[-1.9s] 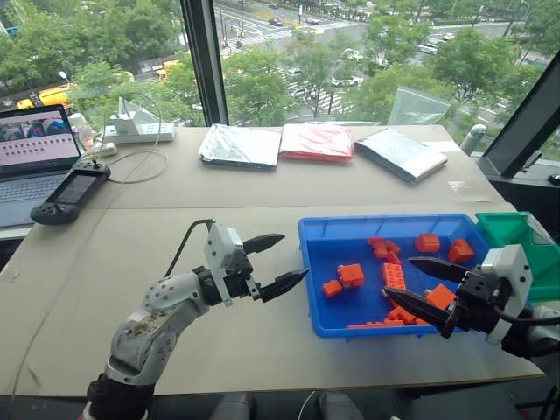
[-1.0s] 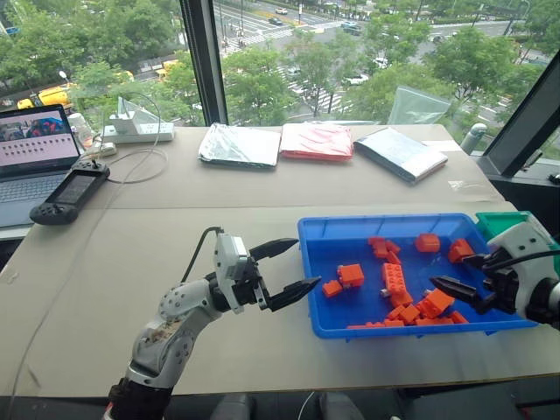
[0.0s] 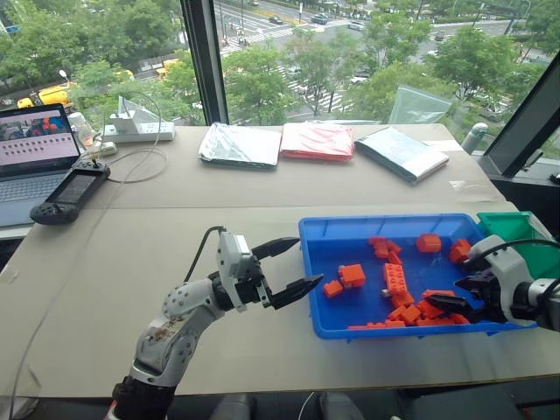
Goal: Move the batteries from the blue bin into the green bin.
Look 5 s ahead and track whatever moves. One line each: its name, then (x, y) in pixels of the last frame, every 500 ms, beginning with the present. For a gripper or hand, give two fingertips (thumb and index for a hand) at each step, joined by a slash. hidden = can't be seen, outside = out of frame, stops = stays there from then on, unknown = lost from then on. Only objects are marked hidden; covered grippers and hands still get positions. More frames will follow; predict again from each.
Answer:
grey battery: hidden hidden hidden hidden hidden (431, 289) (430, 288) (430, 287) (430, 287) (429, 288) (504, 230)
large orange brick: (438, 301) (438, 301) (438, 301) (437, 301) (432, 300) (446, 253) (430, 258) stops
medium orange brick: (427, 308) (427, 308) (427, 308) (427, 308) (421, 305) (419, 301) (418, 300) (417, 299) (410, 296) stops
right gripper: (424, 298)/(454, 283) (432, 307)/(454, 280) (439, 315)/(453, 277) (437, 315)/(438, 276) (427, 314)/(431, 283) (442, 267)/(454, 245) (428, 263)/(446, 238) (438, 299)/(447, 264) (426, 303)/(431, 270) (423, 293)/(433, 281) (493, 235)/(500, 229)
human hand: outside outside (39, 177)/(54, 182) outside outside (0, 208)/(4, 212) (2, 208)/(13, 216) (1, 212)/(11, 216) (4, 208)/(15, 213) (5, 208)/(19, 214) (9, 207)/(25, 213)

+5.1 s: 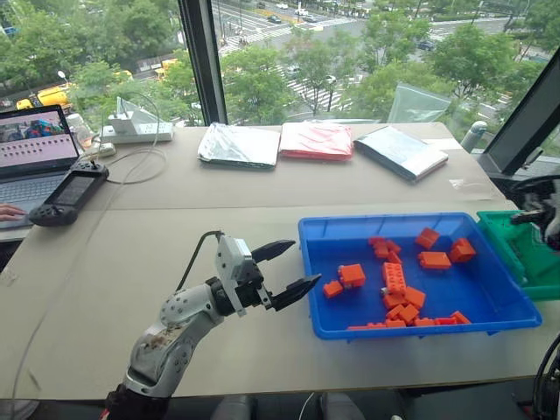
grey battery: (523, 216) (531, 222) hidden hidden (525, 268) (525, 268) hidden hidden (525, 268) stops
long orange brick: (390, 276) (390, 276) (390, 276) (390, 276) (391, 276) (390, 269) (468, 234) (468, 279) stops
right gripper: (511, 221)/(516, 215) (520, 241)/(520, 208) (435, 261)/(450, 234) (367, 273)/(396, 253) (373, 272)/(389, 246) (377, 271)/(396, 258) (452, 236)/(474, 228) (437, 252)/(452, 228) (378, 284)/(395, 258) (376, 283)/(388, 259) (373, 283)/(383, 260)
human hand: (10, 207)/(26, 213) (3, 205)/(14, 209) outside outside outside outside outside outside outside outside outside

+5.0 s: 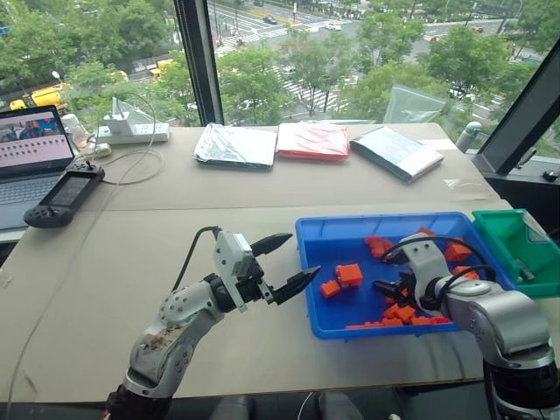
grey battery: (394, 286) hidden (416, 296) (417, 297) (420, 298) (419, 300) (417, 298) (412, 295) (461, 231) (518, 225) (511, 240)
medium orange brick: (410, 296) (435, 308) (439, 308) (439, 308) (439, 308) (439, 308) (439, 308) hidden (439, 308) stops
small orange brick: (391, 299) (380, 297) stops
small orange brick: (392, 311) (360, 310) stops
small orange brick: (405, 312) (374, 313) stops
left gripper: (293, 234)/(320, 266) (293, 233)/(321, 265) (295, 234)/(323, 266) (295, 234)/(323, 265) (294, 234)/(323, 264) (294, 234)/(322, 263) (292, 234)/(321, 262) (292, 234)/(321, 262) (293, 234)/(322, 264) (300, 239)/(326, 275) (304, 252)/(323, 294)
right gripper: (373, 283)/(383, 260) (383, 290)/(385, 276) (423, 284)/(431, 267) (425, 300)/(430, 268) (423, 304)/(417, 261) (422, 318)/(411, 276) (418, 312)/(413, 289) (412, 304)/(409, 288) (453, 241)/(448, 221) (507, 229)/(509, 219) (500, 225)/(491, 203)

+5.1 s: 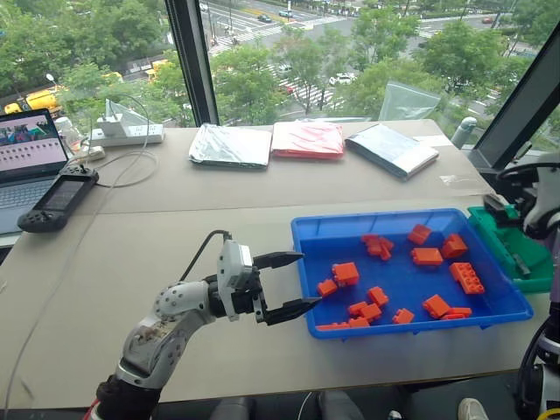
grey battery: (341, 276) (341, 276) (341, 276) (341, 276) (341, 276) (341, 276) (341, 276) (341, 276) (346, 272) (368, 253) (533, 219)
square orange brick: (349, 275) (349, 275) (349, 275) (348, 277) (370, 247) (401, 234) (403, 237) (403, 237) hidden hidden (403, 237)
right gripper: (496, 223)/(484, 198) (342, 304)/(347, 263) (348, 297)/(344, 258) (350, 288)/(350, 268) (367, 259)/(373, 235) (374, 259)/(390, 227) (341, 300)/(338, 261) (339, 295)/(332, 260) (344, 289)/(338, 256) (366, 264)/(367, 240) (537, 229)/(534, 211)

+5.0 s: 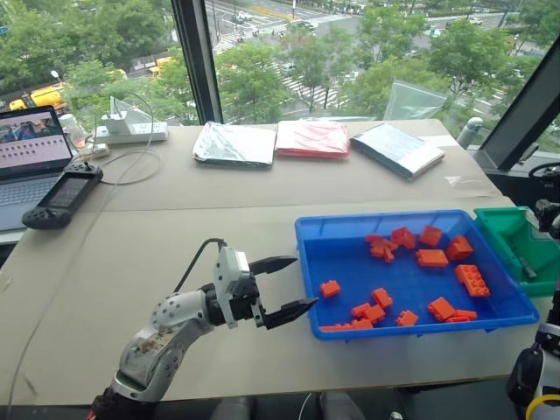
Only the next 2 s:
grey battery: (533, 219) (521, 236) hidden hidden (516, 257)
left gripper: (297, 258)/(318, 299) (301, 255)/(321, 296) (302, 252)/(322, 293) (278, 237)/(304, 265) (254, 221)/(287, 236)
right gripper: (537, 229)/(534, 211) (508, 215)/(498, 191) (408, 213)/(443, 189) (386, 235)/(420, 212) (365, 256)/(397, 234)

